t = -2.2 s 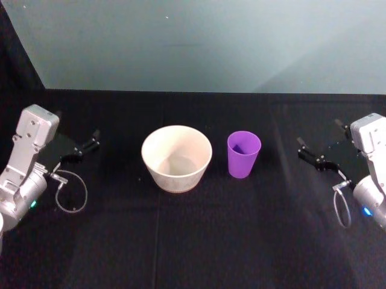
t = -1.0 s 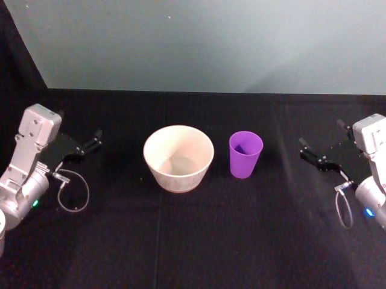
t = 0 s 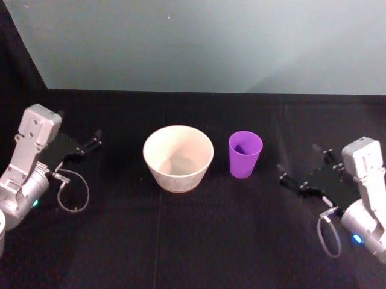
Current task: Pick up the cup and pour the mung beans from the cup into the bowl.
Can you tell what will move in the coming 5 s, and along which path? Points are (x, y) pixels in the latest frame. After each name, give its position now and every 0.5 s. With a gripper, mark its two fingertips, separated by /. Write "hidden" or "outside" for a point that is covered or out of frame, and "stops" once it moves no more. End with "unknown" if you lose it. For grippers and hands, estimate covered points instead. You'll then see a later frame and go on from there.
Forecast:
purple plastic cup: (244, 154) (244, 154) (244, 154) (244, 153) (245, 148) (249, 139) (254, 129) stops
robot's right gripper: (277, 167)/(310, 147) (242, 173)/(273, 154) (229, 161)/(260, 144) (224, 153)/(252, 140) (227, 143)/(250, 132) (235, 127)/(259, 115) stops

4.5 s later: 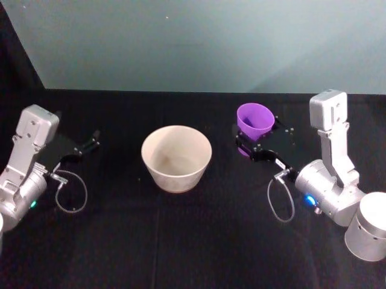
purple plastic cup: (254, 129) (254, 129) (254, 129) (256, 129) (256, 129) (256, 129) (255, 129) (241, 124) (224, 120) (215, 121) (206, 122)
robot's right gripper: (235, 127)/(259, 114) (235, 127)/(259, 114) (235, 127)/(259, 114) (235, 127)/(259, 114) (235, 127)/(259, 114) (235, 127)/(259, 114) (235, 127)/(259, 114) (227, 128)/(249, 107) (209, 128)/(223, 101) (199, 128)/(209, 100) (193, 132)/(196, 104)

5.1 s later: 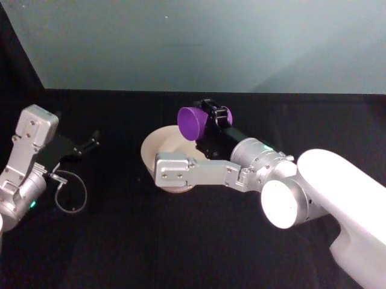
purple plastic cup: (204, 122) (202, 123) (200, 124) (198, 126) (198, 126) (198, 126) (197, 126) (197, 125) (198, 125) (193, 124) (186, 124)
green mung beans: hidden (192, 133) (189, 136) (185, 140) (183, 145) (182, 150) (178, 158) (176, 163) stops
robot's right gripper: (193, 133)/(195, 105) (192, 135)/(189, 109) (191, 136)/(186, 110) (190, 137)/(184, 112) (191, 137)/(185, 113) (192, 137)/(184, 114) (192, 138)/(182, 116) (192, 137)/(182, 115) (191, 137)/(180, 115) (191, 133)/(175, 115) (186, 132)/(163, 123)

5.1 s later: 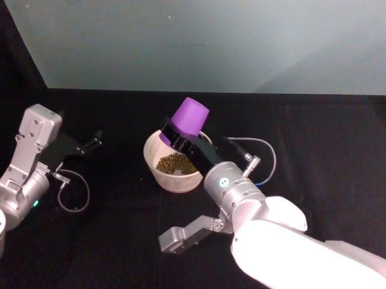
purple plastic cup: (185, 124) (186, 123) (195, 114) (217, 101) (232, 102) (237, 104) (241, 110) (243, 124) (244, 138) (243, 151) (245, 156)
robot's right gripper: (186, 132)/(163, 124) (189, 132)/(164, 128) (193, 122)/(174, 106) (206, 110)/(210, 82) (221, 113)/(242, 89) (226, 114)/(251, 96) (231, 104)/(256, 85) (228, 124)/(251, 109) (229, 137)/(252, 124) (225, 146)/(247, 134) (222, 150)/(253, 133)

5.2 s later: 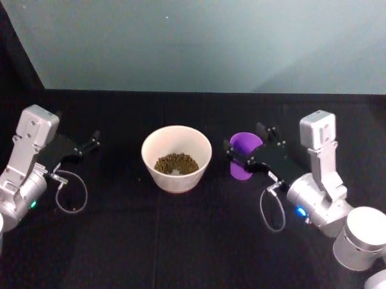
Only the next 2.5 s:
robot's right gripper: (226, 141)/(258, 124) (272, 97)/(311, 87) (289, 116)/(327, 105) (285, 131)/(322, 121) stops

